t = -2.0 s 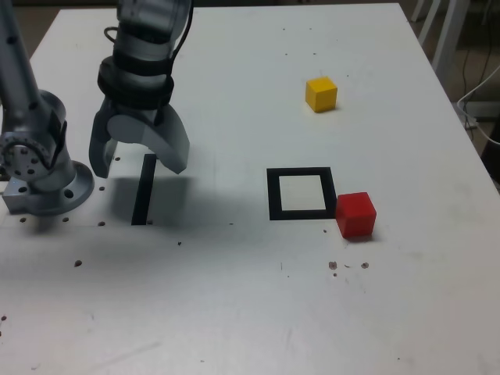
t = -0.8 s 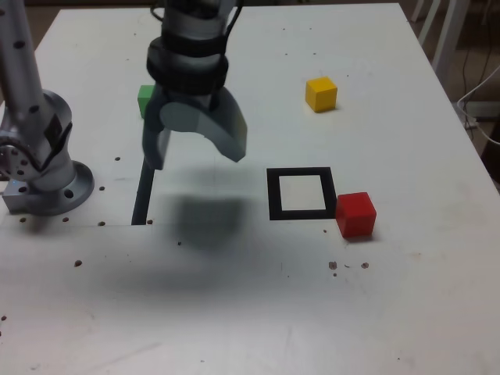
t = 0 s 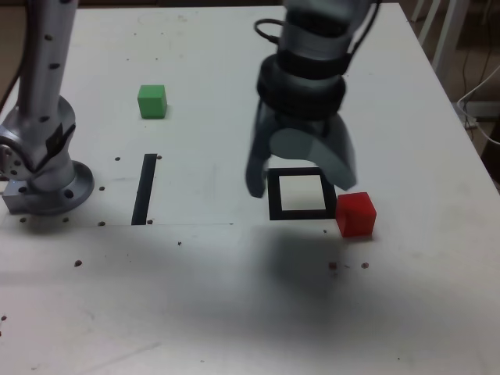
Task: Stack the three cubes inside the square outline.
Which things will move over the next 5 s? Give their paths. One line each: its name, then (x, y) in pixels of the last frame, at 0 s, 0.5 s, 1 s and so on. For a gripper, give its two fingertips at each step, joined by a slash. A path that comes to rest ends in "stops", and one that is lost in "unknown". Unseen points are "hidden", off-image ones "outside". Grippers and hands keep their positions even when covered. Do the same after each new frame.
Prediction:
red cube: (356, 215) (356, 215) (356, 215) (356, 215) (346, 214) (326, 202) (306, 189) (303, 182) stops
gripper: (338, 199)/(263, 183) (382, 216)/(306, 201) (387, 235)/(318, 218) (365, 240)/(319, 228) (345, 234)/(322, 228) (341, 233)/(318, 226) (316, 209)/(293, 202) (310, 200)/(287, 194) (324, 204)/(287, 195) (341, 201)/(278, 185) (297, 153)/(232, 144)

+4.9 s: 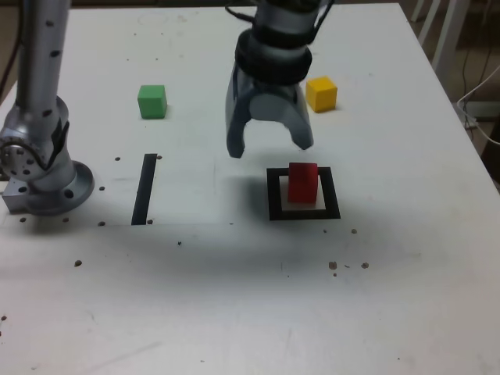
yellow cube: (321, 95) (321, 95) (321, 95) (321, 95) (322, 95) (322, 95) (319, 95) (316, 92) (303, 103) (291, 122) (292, 135)
gripper: (304, 159)/(239, 148) (304, 126)/(241, 120) (334, 102)/(277, 99) (348, 99)/(295, 96) (346, 104)/(306, 102) (322, 106)/(305, 105) (323, 108)/(306, 106) (325, 100)/(306, 98) (313, 115)/(291, 111) (295, 141)/(272, 136) (305, 155)/(282, 150)

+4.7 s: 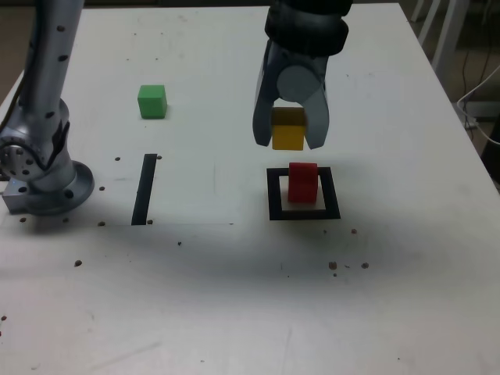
yellow cube: (288, 129) (294, 139) (300, 149) (305, 159) stops
gripper: (297, 146)/(274, 141) (308, 163)/(285, 158) (310, 172)/(288, 167) (313, 176)/(290, 171) (312, 177)/(289, 172) (351, 184)/(286, 170) (341, 158)/(271, 147) (277, 125)/(210, 116) (234, 128)/(173, 119) (192, 116)/(134, 109) (177, 114)/(122, 108)

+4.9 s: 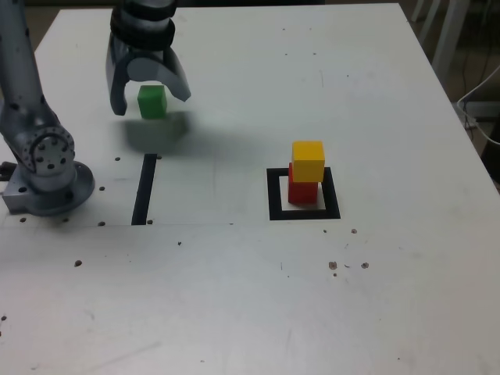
green cube: (152, 102) (152, 102) (152, 102) (152, 105) (162, 101) (196, 93) (226, 90) (258, 104) (290, 118) (302, 130) (303, 134)
gripper: (178, 113)/(121, 106) (170, 120)/(128, 114) (150, 117)/(132, 114) (154, 117)/(135, 114) (167, 113)/(148, 110) (205, 106)/(184, 103) (235, 103)/(214, 98) (273, 116)/(251, 109) (305, 133)/(282, 126) (311, 146)/(288, 139) (327, 155)/(288, 142)

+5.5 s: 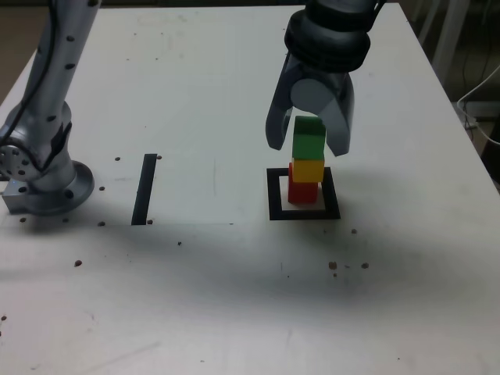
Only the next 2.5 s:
gripper: (347, 160)/(285, 140) (344, 140)/(271, 119) (275, 128)/(202, 105) (209, 125)/(137, 102) (179, 151)/(109, 130) (169, 173)/(102, 157)

